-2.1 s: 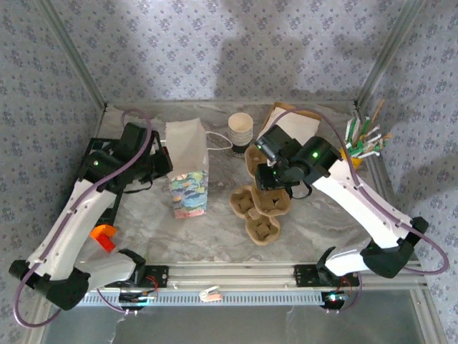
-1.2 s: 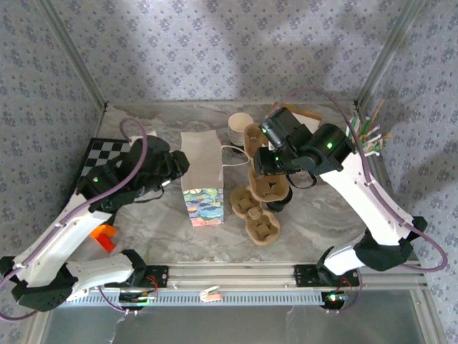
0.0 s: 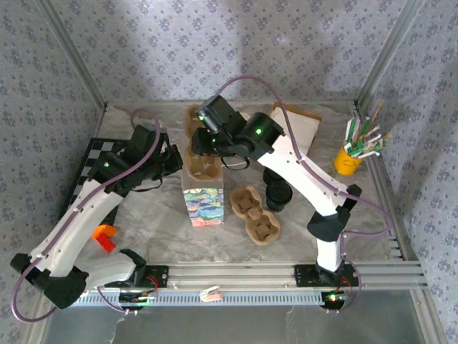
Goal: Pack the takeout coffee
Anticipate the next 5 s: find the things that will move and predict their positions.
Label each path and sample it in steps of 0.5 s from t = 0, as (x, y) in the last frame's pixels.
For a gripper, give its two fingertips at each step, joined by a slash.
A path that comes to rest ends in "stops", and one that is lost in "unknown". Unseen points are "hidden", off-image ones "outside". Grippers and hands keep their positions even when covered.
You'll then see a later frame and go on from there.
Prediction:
colorful paper bag: (203, 178) (203, 178) (203, 178) (205, 178) (209, 183) (210, 185) (211, 186) stops
brown pulp cup carrier: (202, 143) (202, 149) (203, 156) (206, 164) (208, 171) (209, 173) (210, 175) (211, 177) (213, 178) stops
robot's left gripper: (177, 160)/(177, 160) (172, 163)/(177, 161) (176, 165)/(178, 164) (174, 165)/(174, 165) (174, 166)/(174, 166) (172, 164)/(173, 164) (169, 163)/(171, 163) (168, 164)/(170, 164) (167, 164)/(171, 162) (169, 141)/(182, 140) (169, 146)/(180, 144)
robot's right gripper: (197, 144)/(206, 145) (198, 151)/(207, 151) (200, 154)/(209, 154) (200, 162)/(208, 161) (202, 169)/(210, 168) (204, 171)/(212, 170) (204, 174)/(212, 173) (205, 176)/(213, 175) stops

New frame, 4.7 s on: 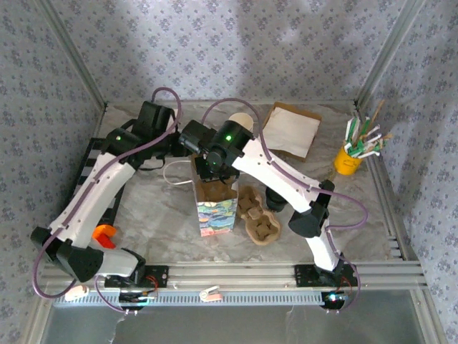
brown pulp cup carrier: (213, 178) (213, 183) (213, 188) (213, 192) (213, 196) stops
robot's left gripper: (177, 144)/(190, 144) (170, 149)/(180, 147) (165, 146)/(174, 143) (160, 152)/(168, 148) (157, 154)/(166, 151) (156, 155)/(165, 151) (156, 156)/(165, 152) (155, 159)/(165, 155) (153, 156)/(163, 153) (173, 165)/(189, 164) (180, 166)/(196, 165)
robot's right gripper: (209, 177)/(217, 175) (207, 179)/(215, 177) (209, 182)/(217, 180) (209, 185)/(217, 184) (207, 189)/(215, 188) (206, 190)/(217, 188) (203, 185)/(219, 182) (201, 176)/(219, 173) (204, 165)/(223, 160) (238, 170)/(258, 164) (253, 174)/(273, 170)

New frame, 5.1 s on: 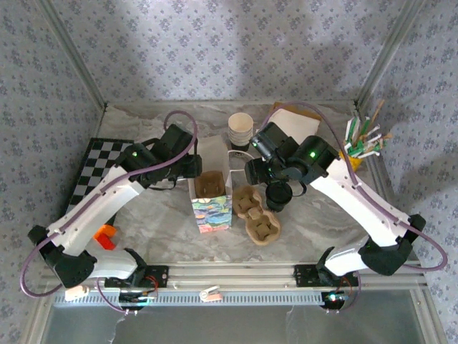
colorful paper bag: (210, 183) (204, 183) (199, 181) (196, 178) stops
brown pulp cup carrier: (211, 197) (208, 196) (204, 194) (199, 192) stops
robot's left gripper: (181, 165)/(195, 165) (181, 164)/(185, 163) (176, 158)/(176, 158) (171, 160)/(181, 157) (165, 162)/(178, 160) stops
robot's right gripper: (252, 174)/(272, 170) (253, 172)/(273, 168) (270, 173)/(290, 173) (271, 187)/(295, 188) (269, 189)/(292, 194) (265, 188)/(289, 192) (266, 189)/(289, 194) (268, 187)/(293, 193) (267, 188)/(291, 193) (268, 190)/(290, 194) (268, 192)/(290, 195)

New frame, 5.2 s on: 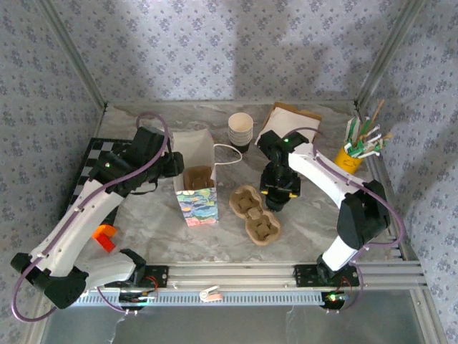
black lidded coffee cup: (278, 197) (278, 197) (278, 197) (279, 196) (282, 194) (284, 192) (276, 187) (261, 179) (245, 171) (229, 163) (217, 160)
robot's left gripper: (163, 164)/(177, 162) (163, 166)/(177, 164) (163, 166)/(177, 164) (163, 166)/(177, 164) (161, 164)/(175, 162) (163, 170)/(178, 169) (169, 168)/(175, 167) (173, 161)/(173, 161) (174, 158)/(174, 158) (177, 158)/(177, 158) (184, 155)/(184, 155)
robot's right gripper: (268, 192)/(289, 195) (268, 192)/(290, 195) (269, 192)/(291, 194) (271, 191)/(290, 192) (274, 190)/(293, 191) (279, 185)/(299, 186) (273, 182)/(293, 182) (259, 175)/(280, 173) (244, 166)/(265, 163) (230, 156)/(250, 154) (217, 158)/(236, 158)

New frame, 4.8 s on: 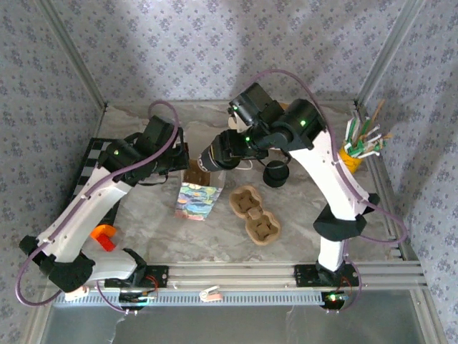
colorful paper bag: (201, 174) (208, 175) (215, 176) (217, 178) (217, 180) stops
brown pulp cup carrier: (195, 185) (203, 186) (210, 187) (212, 189) stops
black lidded coffee cup: (218, 158) (217, 165) (216, 171) (216, 176) (217, 180) (218, 183) (217, 186) stops
robot's left gripper: (182, 156)/(182, 156) (193, 161)/(193, 161) (195, 161)/(195, 161) (195, 167)/(195, 167) (195, 166)/(195, 166) (195, 166)/(195, 166) (195, 166)/(195, 166) (196, 166)/(196, 166) (198, 166)/(198, 166) (198, 166)/(198, 166) (195, 168)/(196, 167)
robot's right gripper: (218, 154)/(238, 153) (214, 162)/(233, 161) (210, 166)/(229, 165) (209, 168)/(227, 166) (211, 176)/(229, 174) (213, 182)/(230, 179) (213, 185)/(230, 181) stops

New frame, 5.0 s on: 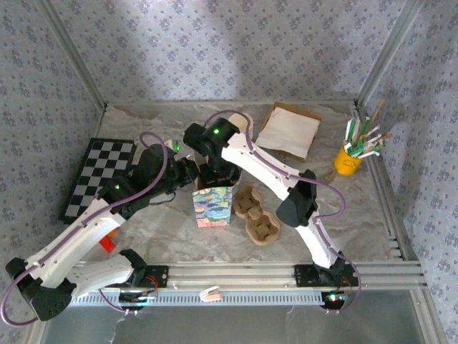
robot's right gripper: (213, 188)/(229, 183) (212, 188)/(228, 183) (212, 189)/(228, 183) (212, 189)/(228, 183) (211, 188)/(227, 183) (208, 187)/(224, 182) (208, 188)/(224, 183) (207, 189)/(222, 184) stops

